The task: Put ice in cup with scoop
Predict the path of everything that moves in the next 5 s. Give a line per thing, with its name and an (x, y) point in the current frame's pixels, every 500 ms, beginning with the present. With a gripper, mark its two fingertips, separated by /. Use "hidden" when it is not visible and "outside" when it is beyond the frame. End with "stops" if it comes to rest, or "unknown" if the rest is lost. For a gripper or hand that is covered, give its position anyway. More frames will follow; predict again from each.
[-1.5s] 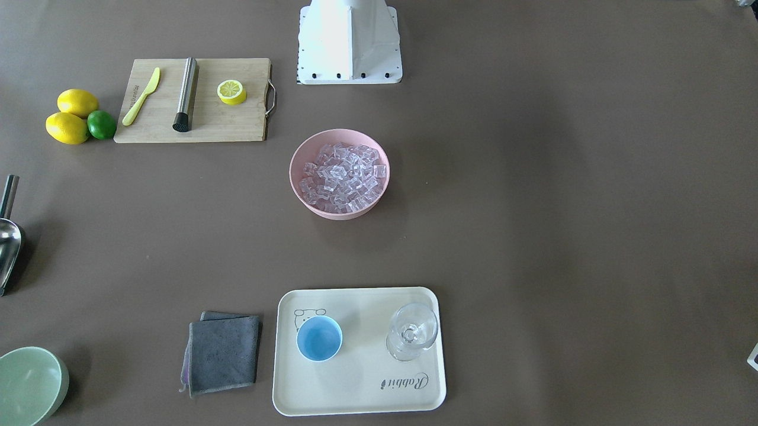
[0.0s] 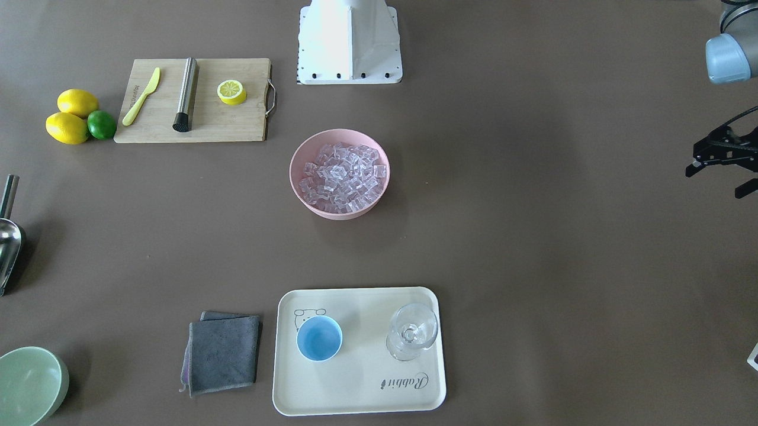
robot's left gripper: (731, 192)/(686, 172) (633, 223)/(592, 192) (536, 217)/(511, 183) (503, 208)/(485, 175) (461, 196)/(451, 163) (434, 193)/(431, 161) (413, 200)/(414, 167) (408, 213)/(408, 178) (406, 215)/(406, 179) (400, 213)/(399, 177) (397, 211)/(396, 175)
robot's right gripper: outside outside outside outside outside (19, 196)/outside (26, 198)/outside (29, 198)/(5, 196) (28, 197)/(11, 196) (29, 191)/(20, 191) (23, 172)/(11, 174)

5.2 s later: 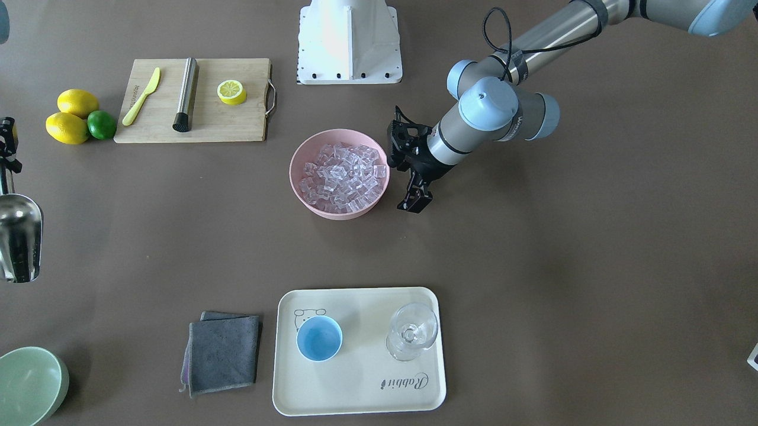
metal scoop: (17, 226) (45, 204) (74, 181) (134, 160) (200, 145) (231, 149) (262, 152) (284, 154) (291, 155) (297, 157) (302, 160)
robot's right gripper: (21, 170)/(9, 173) (2, 171)/outside (11, 147)/outside (86, 121)/(77, 130) (139, 114)/(132, 123) (174, 106)/(168, 115) (215, 111)/(211, 120) (229, 117)/(226, 126) (233, 112)/(229, 121) (246, 114)/(243, 124) (260, 132)/(258, 141)

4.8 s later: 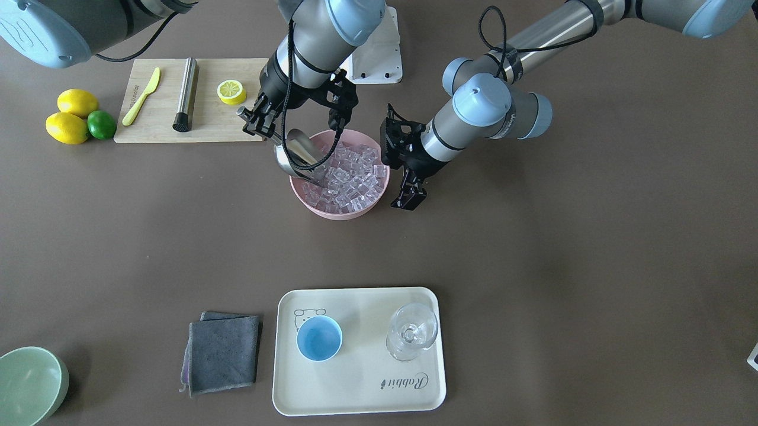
metal scoop: (301, 157) (304, 164) (307, 171) (309, 178) (313, 183) (317, 188) (318, 187) (317, 183) (316, 178) (312, 172) (305, 175)
pink bowl of ice: (339, 174) (339, 176) (340, 177) (340, 179) (339, 183) (339, 188) stops
small heap of ice cubes: (335, 182) (336, 185) (338, 187) (339, 190) (342, 194) (346, 199) (347, 197) (347, 193) (347, 189) (339, 185) (327, 188)
clear ice cube: (370, 195) (371, 196) (372, 197) (374, 198) (380, 205) (387, 212) (387, 232) (384, 256) (381, 280) stops
robot's right gripper: (252, 122)/(250, 131) (266, 142)/(264, 151) (257, 146)/(254, 155) (258, 153)/(255, 161) (264, 163)/(261, 171) (270, 166)/(266, 173) (268, 170)/(264, 177) (268, 166)/(264, 174) (271, 162)/(266, 169) (270, 155)/(265, 163) (266, 152)/(261, 160)

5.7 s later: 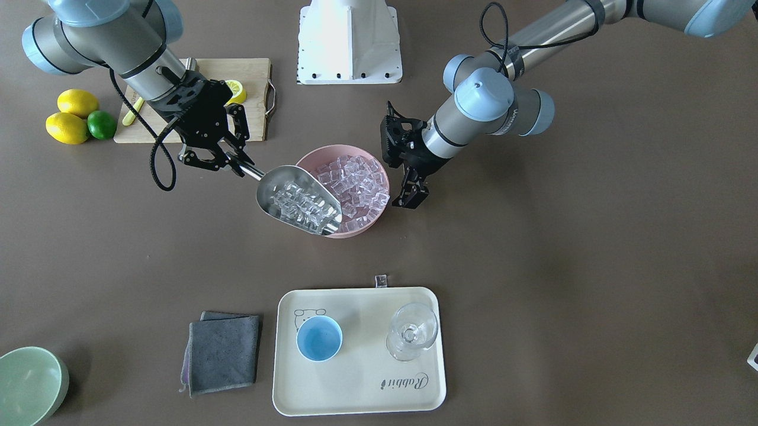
metal scoop: (290, 195) (279, 232) (268, 270) (265, 285) (267, 286) (268, 287) (269, 288) (268, 288) (268, 289) (255, 284) (197, 268)
small heap of ice cubes: (303, 206) (290, 242) (277, 278) (274, 294) (276, 297) (279, 300) (289, 310) (304, 323) (318, 336) (322, 340) (323, 341)
robot's left gripper: (390, 207)/(387, 172) (407, 201)/(402, 165) (444, 190)/(435, 154) (483, 189)/(465, 152) (533, 189)/(501, 156) (688, 195)/(636, 174) outside outside outside outside outside
robot's right gripper: (252, 166)/(244, 174) (234, 201)/(225, 209) (226, 232)/(216, 240) (226, 228)/(216, 236) (220, 225)/(210, 233) (225, 229)/(215, 237) (226, 232)/(216, 240) (226, 228)/(216, 237) (224, 229)/(213, 237) (220, 228)/(210, 237) (166, 204)/(155, 211)

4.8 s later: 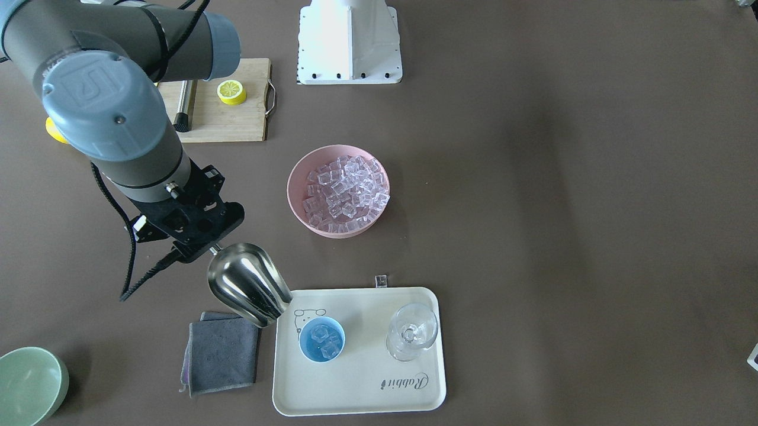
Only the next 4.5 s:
metal scoop: (246, 280) (135, 253) (24, 225) hidden hidden hidden hidden (0, 237) stops
robot's right gripper: (201, 219)/(190, 228) (110, 181)/(97, 186) (14, 152)/(1, 155) outside outside (8, 192)/outside (15, 195)/(5, 195) (30, 187)/outside (14, 164)/outside outside

